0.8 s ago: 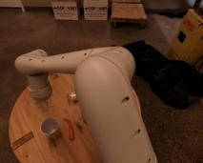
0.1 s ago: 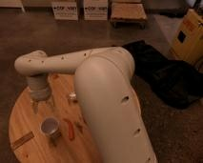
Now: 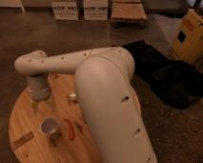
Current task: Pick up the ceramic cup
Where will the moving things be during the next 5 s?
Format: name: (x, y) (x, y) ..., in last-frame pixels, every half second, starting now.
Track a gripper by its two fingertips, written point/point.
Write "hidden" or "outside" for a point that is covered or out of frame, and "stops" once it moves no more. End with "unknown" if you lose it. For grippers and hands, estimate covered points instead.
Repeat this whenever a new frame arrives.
robot gripper: (36, 114)/(54, 110) (35, 113)/(54, 109) (33, 113)/(55, 109) (31, 112)/(56, 109) (42, 112)/(45, 111) (40, 113)/(43, 113) (26, 114)/(55, 112) (25, 114)/(56, 113) (23, 115)/(56, 113) (29, 115)/(52, 114) (24, 115)/(55, 113)

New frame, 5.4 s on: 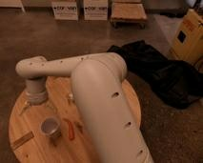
small grey cup: (51, 128) (51, 128) (51, 128) (51, 128) (51, 128) (51, 128) (51, 128) (51, 128) (52, 127) (50, 126) (46, 124)
robot gripper: (20, 115)/(57, 113) (19, 116)/(56, 114) (17, 117)/(54, 115) (15, 118)/(53, 116) (13, 120)/(51, 116) (16, 123)/(51, 120) (19, 127)/(51, 123) (23, 131)/(53, 127) (25, 133)/(54, 128) (26, 131)/(49, 127) (28, 128)/(42, 125)

